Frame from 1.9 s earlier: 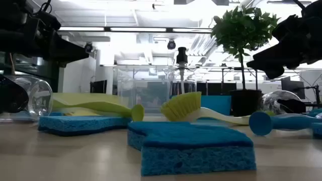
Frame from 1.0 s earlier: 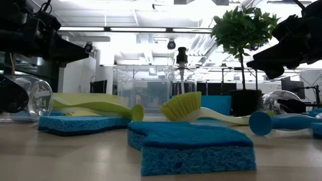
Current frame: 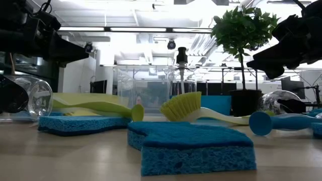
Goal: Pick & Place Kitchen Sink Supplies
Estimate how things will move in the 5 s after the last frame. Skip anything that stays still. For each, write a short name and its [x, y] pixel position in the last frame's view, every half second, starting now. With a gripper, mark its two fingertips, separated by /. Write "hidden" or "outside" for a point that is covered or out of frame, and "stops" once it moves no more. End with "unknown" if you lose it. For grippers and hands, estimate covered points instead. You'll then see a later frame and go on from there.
robot's right gripper: [253, 59]/[247, 65] [249, 55]/[245, 62] [246, 59]/[243, 65] [240, 56]/[239, 62] [236, 55]/[233, 60] [230, 62]/[228, 65] [220, 68]/[219, 71] [208, 69]/[207, 72] [192, 62]/[192, 65] [180, 57]/[183, 60] [174, 54]/[176, 57]

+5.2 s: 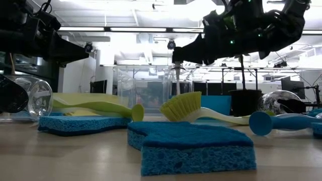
clear soap dispenser with black pump: [178, 85] [178, 85] [178, 85] [177, 85] [176, 77] [171, 56] [166, 29] [168, 29] [157, 54] [148, 75] [148, 85]
robot's right gripper: [173, 54]/[175, 57] [170, 57]/[173, 60] [171, 58]/[173, 60] [171, 58]/[173, 60] [170, 51]/[171, 54] [179, 10]/[179, 17] outside [167, 4]/[169, 7] [153, 29]/[155, 31] [142, 52]/[146, 54] [141, 60]/[145, 62]

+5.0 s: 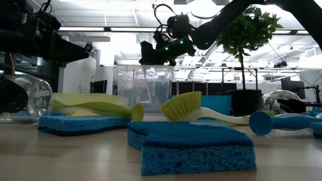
clear soap dispenser with black pump: [148, 85] [148, 85] [148, 88] [148, 91] stops
robot's right gripper: [141, 61]/[145, 62] [142, 62]/[146, 64] [141, 67]/[146, 68] [141, 69]/[146, 71] [141, 69]/[146, 71] [140, 70]/[147, 72] [142, 66]/[149, 67] [148, 53]/[155, 55] [170, 34]/[174, 37] [211, 21]/[204, 23] [252, 22]/[234, 26]

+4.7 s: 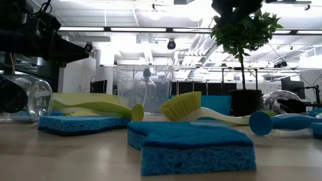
clear soap dispenser with black pump: [284, 105] [284, 105] [284, 105] [284, 105] [284, 105] [284, 105] [284, 105] [283, 104] [280, 104] [276, 101] [257, 81]
robot's right gripper: [231, 25]/[220, 28] [265, 37]/[244, 38] [297, 91]/[273, 89] [305, 104]/[279, 100] [300, 107]/[273, 101] [302, 107]/[273, 103] [301, 107]/[273, 104] [301, 114]/[274, 110] [294, 113]/[276, 110] [283, 108]/[267, 105] [255, 79]/[242, 77]

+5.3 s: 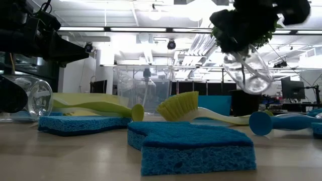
clear soap dispenser with black pump: [243, 63] [215, 41] [194, 26] [176, 18] [169, 30] [164, 45] [160, 59] [161, 72] [163, 76] [164, 79] [164, 81]
clear plastic bin: [144, 90] [144, 90] [144, 90] [144, 90] [144, 90] [144, 90] [144, 90] [146, 90] [149, 90] stops
robot's right gripper: [233, 51]/[223, 51] [203, 12]/[195, 16] outside outside [163, 7]/[166, 10] [158, 26]/[163, 29] [154, 40]/[158, 42] [156, 52]/[161, 54] [159, 56]/[164, 57] [159, 59]/[164, 61] [159, 60]/[165, 62]

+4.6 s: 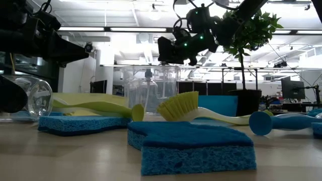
clear soap dispenser with black pump: [164, 79] [164, 82] [164, 84] [163, 88] [163, 91] stops
robot's right gripper: [159, 59]/[164, 61] [160, 61]/[165, 62] [159, 64]/[165, 65] [158, 65]/[163, 67] [158, 67]/[166, 70] [161, 72]/[169, 74] [173, 63]/[180, 65] [183, 47]/[186, 51] [201, 47]/[202, 51] [235, 44]/[226, 52] [246, 68]/[232, 74]

